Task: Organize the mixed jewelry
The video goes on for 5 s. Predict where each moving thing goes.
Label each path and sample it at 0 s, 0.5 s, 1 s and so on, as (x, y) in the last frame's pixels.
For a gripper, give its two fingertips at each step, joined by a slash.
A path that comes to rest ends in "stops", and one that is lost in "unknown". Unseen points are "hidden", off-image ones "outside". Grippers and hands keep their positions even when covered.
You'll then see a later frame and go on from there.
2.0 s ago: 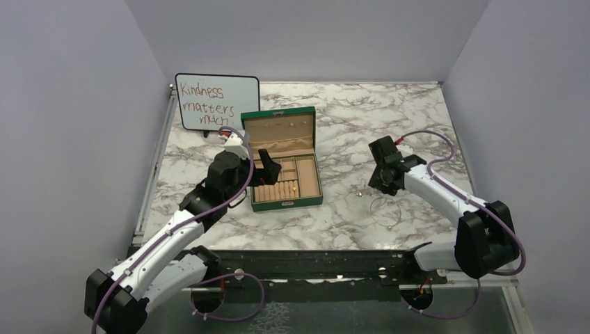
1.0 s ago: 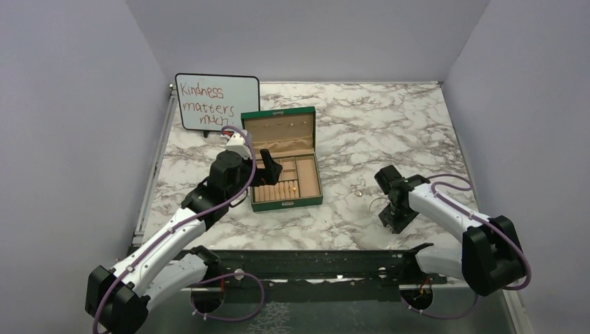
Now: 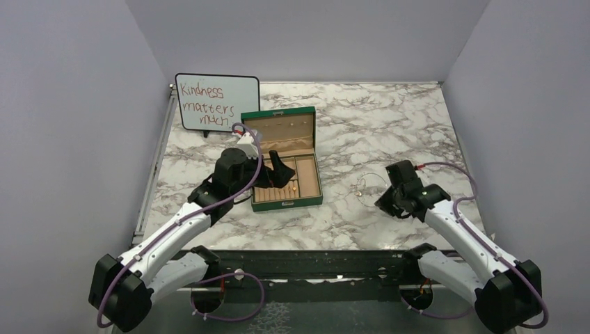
silver chain necklace: (373, 188) (358, 163) (348, 157) (342, 154) (340, 155) (331, 161) (324, 170) (322, 173) (321, 174) (310, 170) (291, 161)
robot's left gripper: (273, 169)/(295, 171) (305, 169)/(322, 172) (325, 155)/(338, 157) (333, 154)/(337, 155) (334, 156)/(334, 156) (320, 155)/(320, 155) (315, 169)/(315, 169) (314, 169)/(314, 169) (312, 166)/(313, 167) (292, 144)/(311, 160) (247, 123)/(276, 131)
robot's right gripper: (379, 203)/(381, 206) (366, 180)/(368, 182) (353, 170)/(355, 172) (349, 168)/(351, 170) (344, 163)/(353, 171) (336, 155)/(347, 153) (329, 156)/(333, 152) (328, 163)/(331, 159) (329, 162)/(329, 162) (328, 159)/(328, 159) (299, 154)/(299, 154)

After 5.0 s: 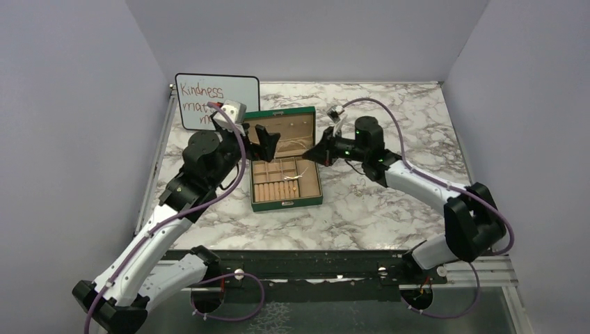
silver chain necklace: (294, 163) (268, 143) (264, 135) (266, 135) (271, 135) stops
robot's left gripper: (251, 124)/(279, 133) (235, 123)/(265, 127) (235, 125)/(266, 128) (236, 127)/(266, 130) (236, 127)/(267, 130) (237, 128)/(267, 131) (239, 130)/(268, 132) (245, 147)/(272, 144) (248, 153)/(269, 146) stops
robot's right gripper: (303, 155)/(303, 155) (273, 128)/(273, 128) (273, 130)/(273, 130) (276, 132)/(276, 132) (279, 131)/(279, 131) (283, 130)/(284, 130) (280, 133)/(288, 131) (294, 142)/(302, 147) (292, 139)/(297, 147) (287, 136)/(290, 144) (287, 145)/(287, 146)

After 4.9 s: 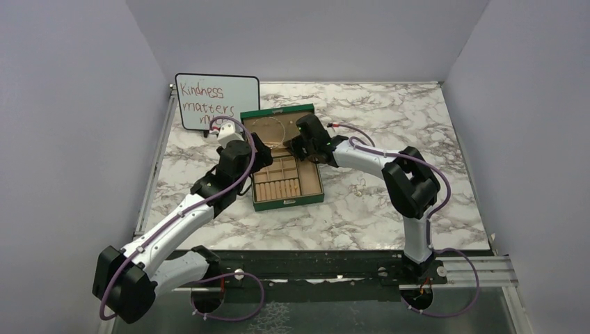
robot's left gripper: (249, 156)/(269, 148) (261, 153)/(277, 147) (260, 152)/(273, 147) (263, 149)/(267, 147) (264, 145)/(267, 143) stops

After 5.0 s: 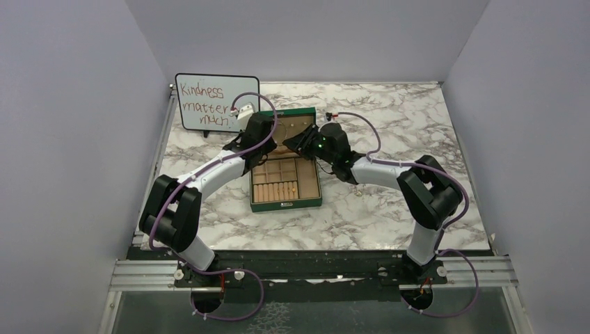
robot's left gripper: (263, 143)/(269, 140) (262, 143)/(269, 140) (257, 138)/(267, 132) (251, 132)/(264, 126) (239, 129)/(266, 129) (258, 136)/(282, 142) (263, 140)/(286, 146) stops
robot's right gripper: (284, 142)/(288, 145) (283, 131)/(287, 134) (285, 134)/(289, 136) (302, 138)/(306, 140) (340, 150)/(355, 155) (364, 174)/(370, 176) (363, 181)/(370, 182) (364, 182)/(367, 183) (365, 183)/(366, 183) (369, 180)/(369, 180) (366, 162)/(366, 162)

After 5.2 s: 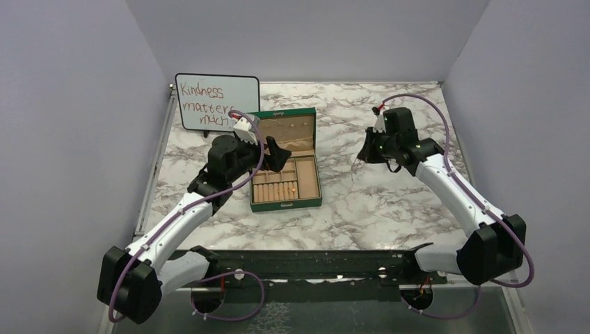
thin pendant necklace: (355, 173) (337, 171) (313, 160) (294, 149) (294, 137) stops
robot's left gripper: (269, 145)/(291, 152) (274, 146)/(294, 153) (258, 143)/(280, 144) (245, 146)/(268, 143) (245, 147)/(268, 143) (245, 147)/(268, 144) (245, 148)/(268, 144) (246, 147)/(269, 143) (245, 146)/(271, 143) (249, 147)/(274, 145) (250, 147)/(275, 145)
robot's right gripper: (359, 156)/(359, 156) (339, 156)/(339, 156) (314, 147)/(314, 147) (292, 135)/(292, 135) (292, 124)/(292, 124) (292, 122)/(292, 122) (295, 120)/(295, 120) (296, 125)/(300, 123) (304, 133)/(311, 134) (299, 137)/(306, 146) (305, 136)/(308, 143)

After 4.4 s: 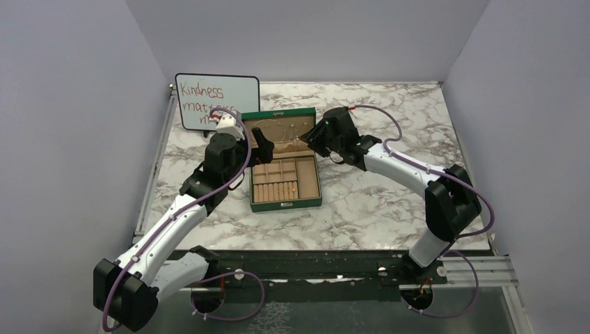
robot's left gripper: (247, 146)/(273, 143) (250, 147)/(275, 145) (250, 147)/(276, 145) (256, 146)/(280, 146) (267, 151)/(288, 150) (279, 144)/(296, 143) (288, 138)/(299, 138) (293, 140)/(301, 140) (295, 141)/(299, 141) (297, 137)/(297, 137) (298, 136)/(298, 136)
robot's right gripper: (301, 138)/(308, 145) (304, 135)/(308, 143) (303, 136)/(306, 143) (303, 141)/(304, 145) (304, 146)/(304, 146) stops

